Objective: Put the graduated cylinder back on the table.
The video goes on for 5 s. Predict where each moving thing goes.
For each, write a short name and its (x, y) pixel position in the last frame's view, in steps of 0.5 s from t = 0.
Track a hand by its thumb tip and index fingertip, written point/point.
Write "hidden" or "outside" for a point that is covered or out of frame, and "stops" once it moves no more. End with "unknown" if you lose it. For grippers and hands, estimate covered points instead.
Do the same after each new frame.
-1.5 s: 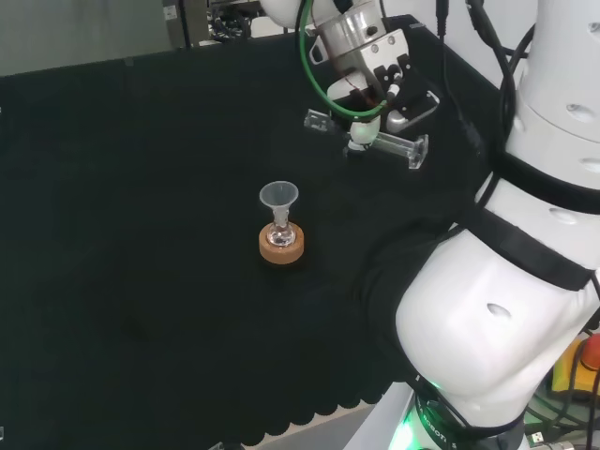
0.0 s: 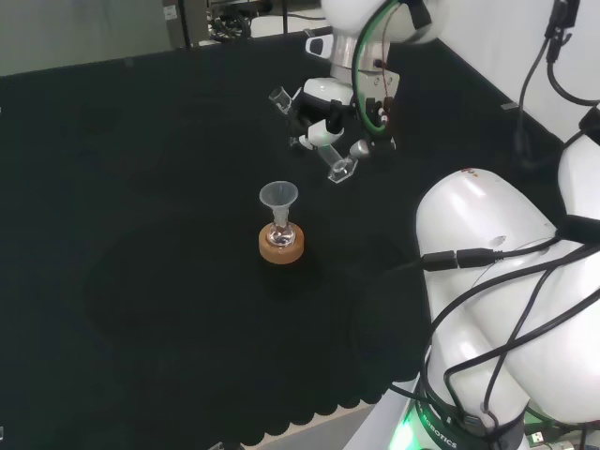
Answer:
clear glass graduated cylinder: (312, 135) (294, 120) (287, 121) (281, 122) (277, 126) (274, 131) stops
white five-fingered robot hand: (295, 143)/(292, 125) (279, 127)/(277, 112) (272, 127)/(270, 112) (267, 127)/(265, 114) (263, 131)/(262, 118) (261, 136)/(260, 122) (260, 137)/(257, 123) (263, 133)/(255, 115) (263, 120)/(257, 93) (277, 82)/(277, 50) (294, 41)/(298, 12)

